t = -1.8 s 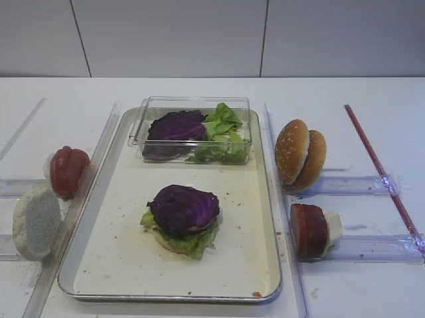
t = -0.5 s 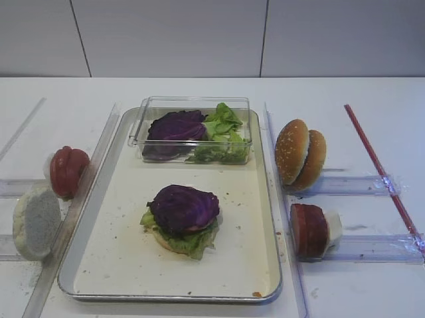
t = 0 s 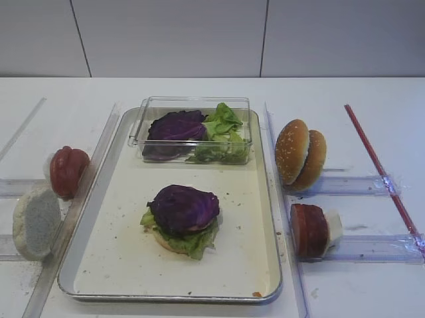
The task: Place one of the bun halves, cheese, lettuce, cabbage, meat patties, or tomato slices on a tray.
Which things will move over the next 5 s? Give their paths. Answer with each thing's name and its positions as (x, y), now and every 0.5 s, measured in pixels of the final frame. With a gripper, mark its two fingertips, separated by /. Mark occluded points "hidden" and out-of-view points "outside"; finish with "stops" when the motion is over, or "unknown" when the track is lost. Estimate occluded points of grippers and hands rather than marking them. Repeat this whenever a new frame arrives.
robot's right gripper: outside outside outside outside (417, 29)/outside (408, 1)/outside (388, 2)/(420, 22) (337, 46)/(369, 63) (328, 59)/(356, 74) (317, 40)/(344, 55) (285, 76)/(312, 86)

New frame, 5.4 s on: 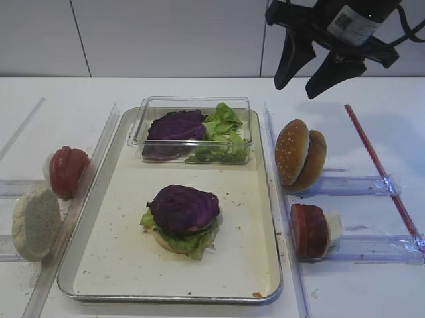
robot's right gripper: (278, 85)/(304, 93) (289, 101)/(316, 107) (284, 108)/(310, 114) (285, 118)/(307, 123) (284, 128)/(306, 133) (280, 135)/(301, 138) (274, 144)/(294, 147) (278, 144)/(293, 147) (279, 144)/(292, 147) (279, 144)/(292, 147) (277, 140)/(290, 144)

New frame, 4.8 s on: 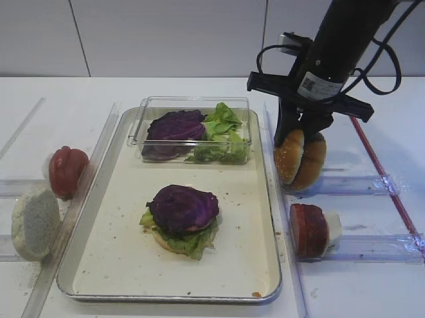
sesame bun top: (289, 153) (289, 143) (282, 140) (265, 135) (227, 115) (195, 69) (199, 79) (207, 141) (199, 171) (190, 174) (184, 185)
robot's right gripper: (277, 144)/(291, 147) (278, 131)/(291, 135) (270, 127)/(283, 132) (255, 123)/(268, 128) (213, 99)/(224, 107) (177, 47)/(186, 59) (196, 48)/(203, 62) (211, 118)/(217, 131) (190, 143)/(196, 155) (180, 160)/(186, 172) (176, 175)/(182, 186)

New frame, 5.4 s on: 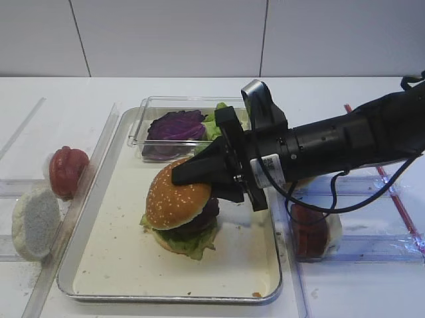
sesame bun top: (179, 194) (181, 200) (183, 206) (184, 205) (185, 206) (193, 204) stops
robot's right gripper: (175, 173)/(181, 183) (179, 182)/(185, 192) (173, 173)/(189, 199) (172, 170)/(189, 199) (172, 171)/(189, 199) (183, 171)/(200, 199) (184, 174)/(200, 202) (184, 178)/(202, 200) (188, 184)/(208, 204) (191, 178)/(213, 196) (193, 174)/(216, 191)

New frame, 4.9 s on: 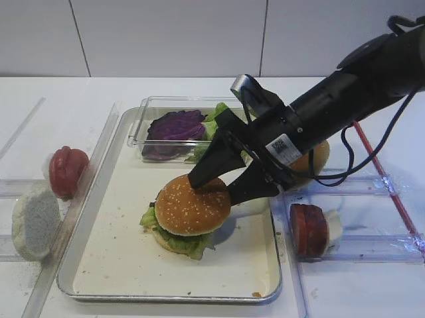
robot's right gripper: (194, 181)/(217, 198) (194, 168)/(217, 185) (195, 170)/(219, 187) (200, 175)/(224, 190) (198, 144)/(224, 160) (215, 138)/(243, 152) (254, 152)/(283, 157) (287, 155)/(316, 154) (350, 113)/(383, 113) (379, 77)/(415, 75) (420, 30)/outside

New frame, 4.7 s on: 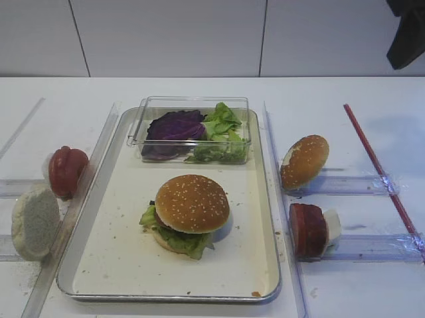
robot's right gripper: (397, 56)/outside outside outside outside outside stops

